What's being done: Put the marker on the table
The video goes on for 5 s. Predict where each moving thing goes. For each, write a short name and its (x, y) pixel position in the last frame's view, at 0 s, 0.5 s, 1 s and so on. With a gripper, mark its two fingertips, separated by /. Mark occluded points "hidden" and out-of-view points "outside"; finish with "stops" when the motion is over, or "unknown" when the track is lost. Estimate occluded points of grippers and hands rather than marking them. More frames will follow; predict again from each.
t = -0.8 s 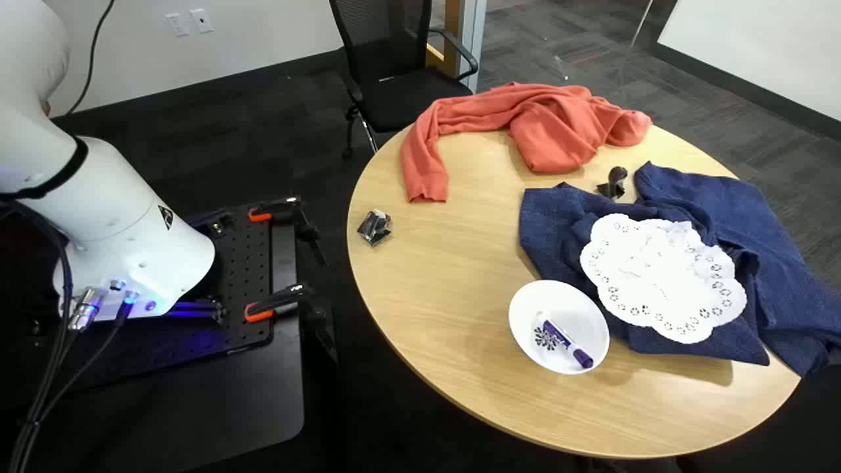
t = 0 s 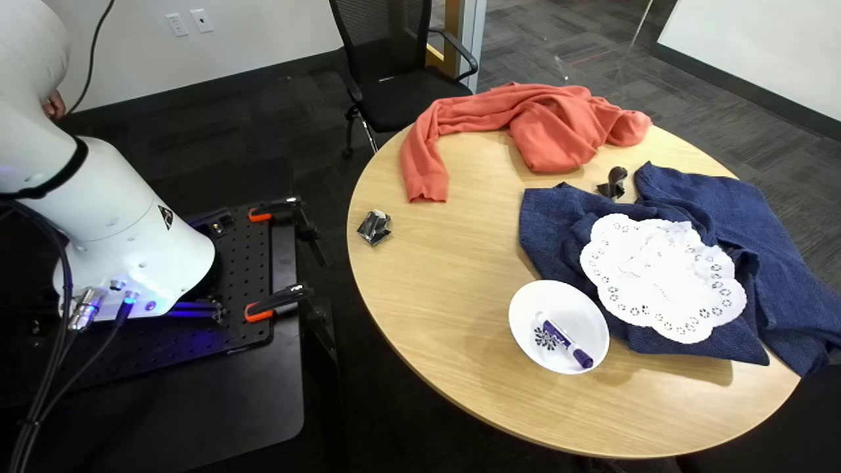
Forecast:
gripper: outside outside (533, 41)/(531, 4) (555, 143)/(574, 101) (554, 184)/(579, 142) (556, 192)/(588, 149) (549, 248)/(595, 210) (549, 291)/(596, 261) (549, 316)/(594, 289) (546, 339)/(592, 314) (543, 349)/(576, 331)

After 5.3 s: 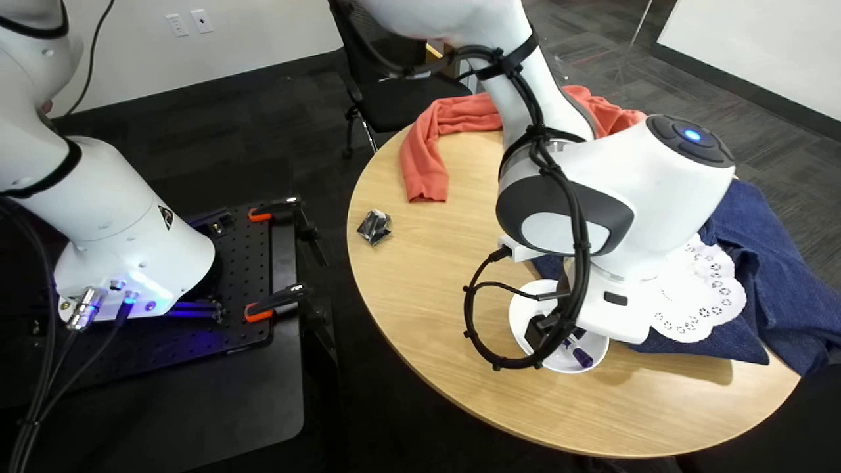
purple and white marker: (564, 339) (565, 339) (586, 327) (569, 289) (546, 246) (521, 218) (501, 224) (495, 236) stops
gripper: (540, 353)/(574, 335) (556, 350)/(570, 342) (575, 340)/(584, 335) (590, 291)/(601, 285) (548, 243)/(557, 238) (517, 223)/(524, 218) (497, 232)/(504, 227) (492, 238)/(498, 234) (496, 236)/(513, 223) (511, 211)/(541, 185) (515, 193)/(546, 165)

